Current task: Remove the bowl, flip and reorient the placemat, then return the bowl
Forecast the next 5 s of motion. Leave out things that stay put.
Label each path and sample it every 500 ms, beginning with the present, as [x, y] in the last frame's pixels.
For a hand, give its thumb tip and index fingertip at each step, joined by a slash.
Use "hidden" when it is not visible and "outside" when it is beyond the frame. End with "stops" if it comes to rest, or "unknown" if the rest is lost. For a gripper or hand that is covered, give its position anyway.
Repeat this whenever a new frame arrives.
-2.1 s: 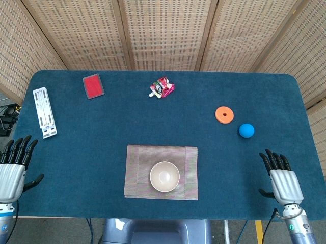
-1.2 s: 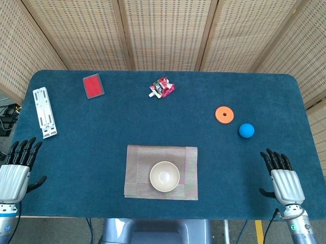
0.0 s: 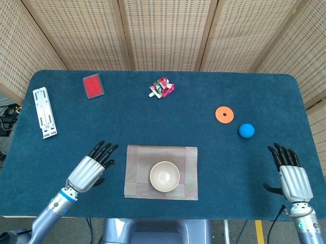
cream bowl: [165, 176] [165, 176] [165, 176] [164, 175] [150, 167] [106, 150] [67, 153] [62, 156] [59, 155] stops
left robot hand: [103, 179]/[114, 162] [130, 184]/[143, 169] [145, 182]/[156, 171] [153, 180]/[161, 173] [139, 174]/[146, 167] [95, 163]/[99, 157] [57, 167]/[60, 162] [53, 170]/[58, 154] [66, 174]/[72, 153] [94, 180]/[99, 172] [118, 189]/[123, 183]
right robot hand: [263, 184]/[268, 147] [265, 183]/[271, 145] [268, 182]/[275, 145] [269, 182]/[276, 144] [268, 182]/[275, 145] [265, 184]/[271, 146] [263, 186]/[267, 148] [264, 185]/[269, 147] [264, 184]/[270, 147] [265, 184]/[271, 146] [266, 183]/[273, 145]

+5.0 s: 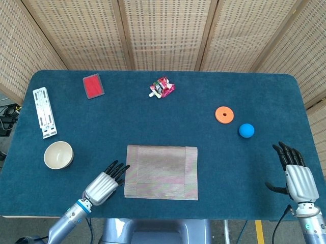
woven taupe placemat: [161, 172] [161, 172] [161, 172] [161, 172] [161, 172] [162, 172] [162, 172] [161, 171] [161, 157] [153, 143] [153, 143]
left robot hand: [118, 189]/[123, 183] [124, 191]/[127, 186] [126, 192]/[130, 187] [127, 192]/[131, 186] [128, 191]/[132, 186] [128, 191]/[132, 185] [129, 187]/[133, 180] [127, 158]/[131, 150] [121, 113]/[122, 106] [104, 114]/[104, 81] [84, 130]/[84, 98]
right robot hand: [266, 183]/[273, 145] [266, 183]/[274, 145] [266, 183]/[273, 146] [266, 184]/[273, 146] [266, 184]/[273, 146] [265, 185]/[272, 147] [266, 185]/[273, 147] [269, 182]/[277, 144] [270, 179]/[280, 142] [268, 180]/[276, 142] [266, 181]/[274, 144]

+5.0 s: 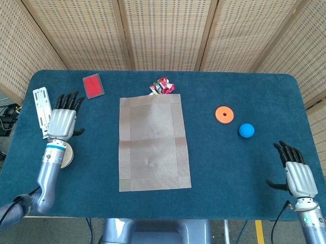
left robot hand: [84, 130]/[84, 98] [48, 168]/[42, 134] [39, 174]/[30, 139] [38, 172]/[28, 137] [36, 172]/[25, 136] [35, 171]/[24, 135] [36, 170]/[25, 135] [37, 171]/[27, 136] [38, 171]/[29, 137] [39, 171]/[30, 137] [40, 172]/[32, 137]
right robot hand: [266, 181]/[274, 144] [262, 182]/[268, 145] [248, 186]/[250, 150] [205, 195]/[199, 160] [186, 194]/[180, 160] [185, 192]/[180, 159] [183, 188]/[179, 158] [182, 183]/[177, 159] [181, 179]/[180, 167] [181, 179]/[183, 174] [184, 185]/[186, 180]

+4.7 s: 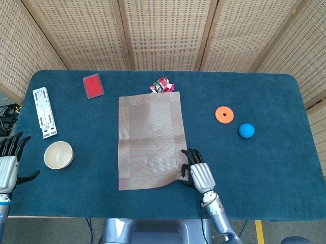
woven taupe placemat: [152, 141] [154, 145] [168, 157] [192, 156] [206, 155] [208, 155] stops
left robot hand: [39, 171]/[30, 137] [41, 172]/[34, 138] [44, 173]/[37, 139] [47, 173]/[41, 140] [55, 173]/[52, 141] [78, 164]/[84, 134] [108, 157]/[121, 128] [133, 151]/[148, 125] [147, 147]/[159, 127] [154, 146]/[164, 131] [158, 145]/[167, 133]
right robot hand: [181, 180]/[183, 176] [186, 188]/[187, 182] [211, 188]/[212, 183] [246, 162]/[248, 156] [268, 154]/[278, 128] [274, 162]/[288, 129] [275, 164]/[290, 129] [277, 163]/[293, 128] [279, 161]/[297, 127] stops

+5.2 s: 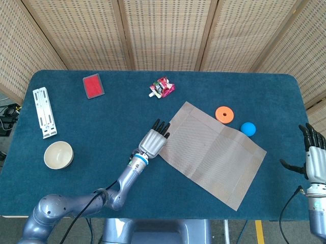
woven taupe placemat: [209, 155] [208, 155] [205, 154] [189, 154] [180, 166] [178, 170] [176, 172] stops
left robot hand: [160, 144]/[169, 134] [161, 144]/[169, 135] [157, 144]/[164, 136] [139, 150]/[145, 143] [135, 182]/[142, 176] [135, 191]/[142, 186] [129, 195]/[139, 185] [103, 192]/[116, 173] [63, 183]/[71, 163] [46, 174]/[49, 161] [53, 170]/[55, 161]
right robot hand: [281, 160]/[299, 126] [280, 161]/[299, 126] [279, 161]/[297, 127] [277, 163]/[294, 128] [273, 166]/[288, 131] [273, 166]/[289, 131] [271, 168]/[286, 133] [268, 173]/[281, 136] [264, 177]/[275, 140] [262, 178]/[273, 142] [262, 179]/[272, 142]

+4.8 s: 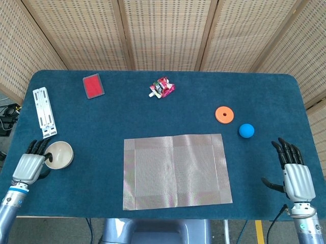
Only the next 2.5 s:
cream bowl: [59, 155] [68, 154] [85, 155] [129, 161] [167, 169] [177, 172]
left robot hand: [49, 171]/[51, 161] [59, 169]/[61, 162] [75, 169]/[77, 164] [116, 172]/[120, 165] [155, 176]/[161, 168] [158, 179]/[171, 160]
right robot hand: [262, 178]/[272, 142] [262, 179]/[273, 142] [263, 179]/[274, 142] [267, 177]/[281, 139] [273, 174]/[289, 137] [274, 173]/[289, 136]

